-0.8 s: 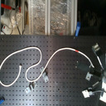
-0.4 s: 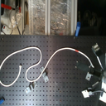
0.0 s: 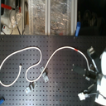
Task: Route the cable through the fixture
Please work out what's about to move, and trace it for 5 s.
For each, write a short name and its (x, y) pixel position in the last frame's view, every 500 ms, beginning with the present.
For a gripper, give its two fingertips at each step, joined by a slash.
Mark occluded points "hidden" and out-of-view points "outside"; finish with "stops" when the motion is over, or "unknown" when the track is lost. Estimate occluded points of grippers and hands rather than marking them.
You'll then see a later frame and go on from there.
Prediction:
robot's right gripper: (91, 75)/(91, 74) (87, 77)/(87, 76) (86, 77)/(87, 76) (87, 77)/(87, 75) (91, 74)/(91, 73) (89, 74)/(89, 73) (89, 74)/(89, 73) (88, 72)/(88, 72) (87, 72)/(88, 71) (87, 73)/(88, 72) (87, 71)/(87, 70)

